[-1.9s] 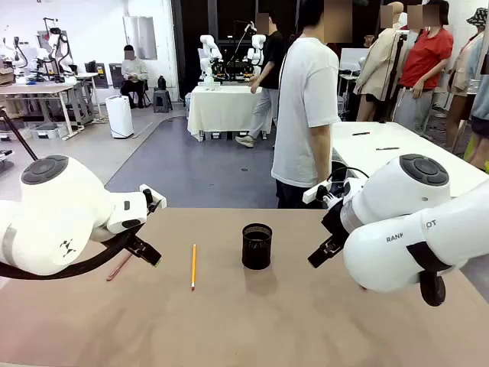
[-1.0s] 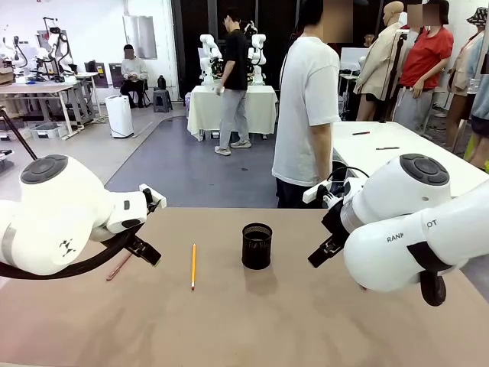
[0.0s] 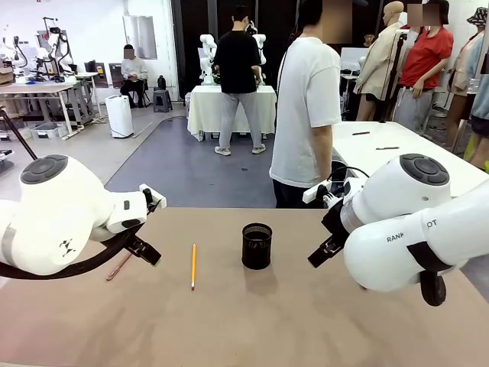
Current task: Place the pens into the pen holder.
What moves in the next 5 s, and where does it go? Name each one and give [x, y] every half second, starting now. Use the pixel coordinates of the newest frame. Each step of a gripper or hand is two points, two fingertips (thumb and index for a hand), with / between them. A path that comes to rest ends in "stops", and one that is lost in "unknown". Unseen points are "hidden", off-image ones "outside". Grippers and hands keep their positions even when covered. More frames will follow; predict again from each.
robot's left gripper: [157, 263]/[133, 247] [168, 268]/[148, 248] [178, 250]/[163, 225] [177, 248]/[162, 223] [177, 250]/[163, 224] [173, 253]/[161, 234] [151, 217]/[138, 200] [134, 197]/[121, 178] [127, 176]/[114, 158] [124, 170]/[112, 152] [124, 169]/[111, 152]
robot's right gripper: [335, 246]/[311, 264] [313, 255]/[289, 271] [317, 241]/[297, 255] [321, 232]/[301, 246] [319, 234]/[300, 248] [324, 220]/[311, 235] [338, 183]/[328, 200] [358, 159]/[349, 173] [374, 151]/[367, 163] stops

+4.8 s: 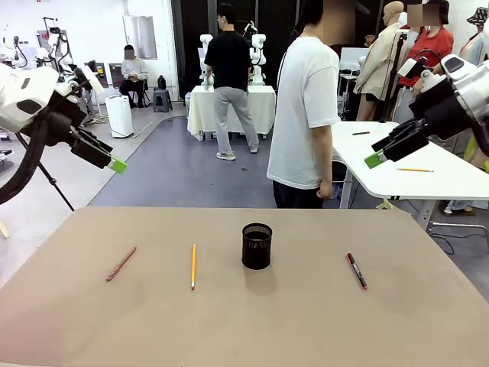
red and black marker: [361, 134] [361, 134] [361, 134] [361, 134] [364, 128] [362, 112] [358, 116] hidden hidden hidden hidden
hand on the left: [332, 194]/[326, 198] [333, 194]/[328, 198] [332, 194]/[327, 198] [325, 196]/[319, 199] [321, 193]/[316, 197] [352, 136]/[349, 141] [362, 115]/[360, 121] [369, 131]/[367, 137] [380, 155]/[377, 162] [393, 162]/[389, 168] [402, 165]/[399, 170]
hand on the right: outside outside outside [356, 125]/[364, 126] [358, 128]/[364, 127] [359, 111]/[362, 114] [357, 113]/[361, 116] [367, 126]/[373, 127] [378, 142]/[385, 143] [380, 146]/[387, 148] outside
robot's left gripper: [123, 169]/[111, 152] [124, 169]/[111, 152] [124, 170]/[111, 152] [124, 171]/[111, 154] [142, 201]/[112, 191] [178, 217]/[143, 216] [187, 226]/[153, 224] [187, 230]/[153, 229] [199, 251]/[168, 250] [209, 257]/[178, 258] [210, 256]/[180, 258]

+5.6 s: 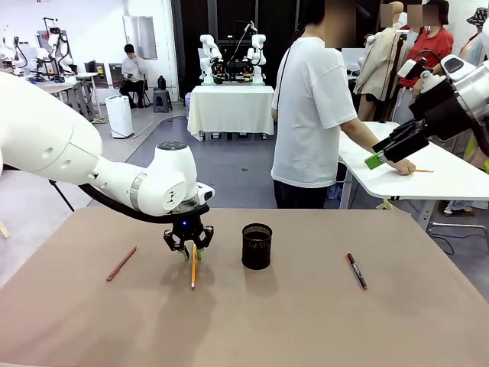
yellow pencil: [193, 267] [200, 263] [209, 250] [213, 217] [220, 198] [227, 183] [236, 179] [227, 173] [195, 162] [158, 139] [142, 129]
pink pen: hidden hidden [340, 119] [336, 122] hidden hidden [293, 147] [258, 165] [241, 201] [250, 234] [252, 241]
red and black marker: hidden hidden [346, 117] [340, 121] [334, 128] [325, 136] [300, 147] [297, 155] [310, 160] [319, 164] [305, 165]
yellow pencil: [415, 170] hidden hidden [325, 158] hidden hidden hidden hidden hidden hidden hidden
hand on the left: [413, 169]/[410, 173] [384, 149]/[382, 154] [347, 129]/[346, 135] [336, 154]/[334, 160] [338, 143]/[336, 149] [332, 136]/[330, 142] [296, 146]/[296, 151] [256, 154]/[256, 160] [239, 186]/[237, 193] [250, 206]/[236, 212] [275, 178]/[269, 184]
hand on the right: outside outside [346, 117]/[347, 121] [340, 121]/[341, 126] [338, 127]/[340, 130] [329, 133]/[333, 136] [299, 145]/[298, 150] [295, 153]/[290, 159] [308, 157]/[305, 165] [318, 161]/[316, 170] [308, 162]/[304, 171]
robot's left gripper: [201, 257]/[188, 258] [196, 258]/[194, 258] [214, 243]/[211, 244] [221, 202]/[219, 203] [231, 172]/[230, 172] [231, 169]/[230, 168] [243, 169]/[242, 168] [237, 166]/[236, 165] [197, 147]/[196, 146] [157, 125]/[156, 124] [139, 114]/[138, 114]

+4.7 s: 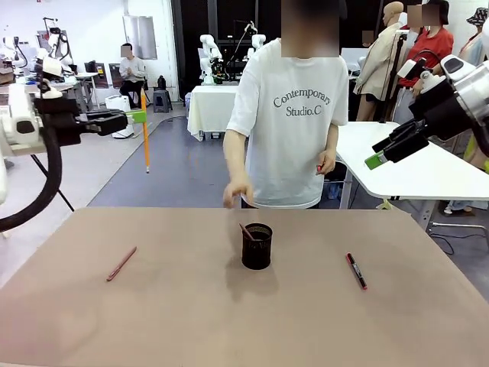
yellow pencil: [145, 130] [140, 128] [140, 128] [141, 128] [141, 128] [141, 128] [141, 128] [141, 128] [141, 128] [151, 130] [164, 131]
red and black marker: [321, 166] [295, 164] [275, 198] [256, 232] [253, 242] stops
yellow pencil: hidden hidden hidden [314, 171] [303, 171] [283, 174] [250, 207] [250, 234] [252, 239] stops
hand on the left: [251, 202]/[230, 207] [291, 162]/[294, 169] [273, 186]/[272, 193] [254, 211]/[250, 217] [277, 166]/[271, 174] [281, 168]/[277, 174] [245, 191]/[242, 197] [245, 191]/[239, 196] [259, 191]/[254, 195] outside outside
hand on the right: [320, 163]/[318, 172] [300, 162]/[295, 170] [304, 166]/[299, 175] [309, 170]/[303, 180] [299, 169]/[294, 179] [289, 170]/[292, 178] [310, 191]/[316, 195] [315, 203]/[319, 206] [321, 205]/[325, 207] outside outside

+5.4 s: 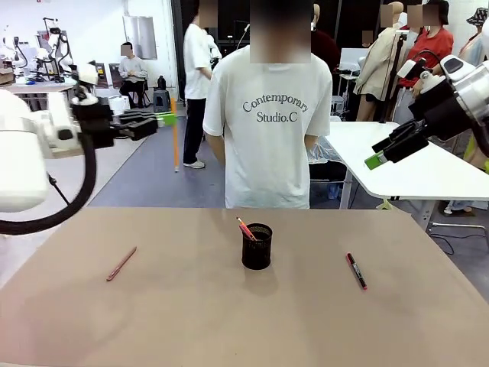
yellow pencil: [175, 132] [214, 152] [236, 163] [244, 168] [251, 172] [258, 185] [264, 204] [262, 228] [258, 231] stops
robot's left gripper: [175, 119]/[174, 118] [221, 143]/[220, 142] [237, 146]/[236, 144] [240, 150]/[239, 148] [248, 159]/[247, 157] [262, 177]/[261, 175] [267, 195]/[266, 194] [267, 203]/[265, 198] [266, 204]/[260, 190] [264, 204]/[256, 185] [264, 204]/[256, 185]

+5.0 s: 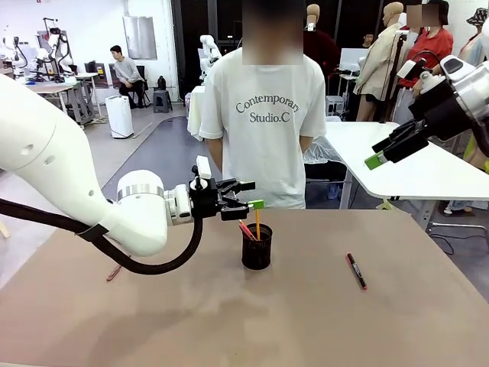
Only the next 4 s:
robot's left gripper: [264, 204]/[256, 185] [243, 199]/[235, 180] [212, 193]/[207, 173] [169, 165]/[162, 148] [137, 144]/[131, 130] [139, 136]/[134, 124] [139, 141]/[135, 128] [127, 159]/[125, 144] [124, 158]/[123, 143]

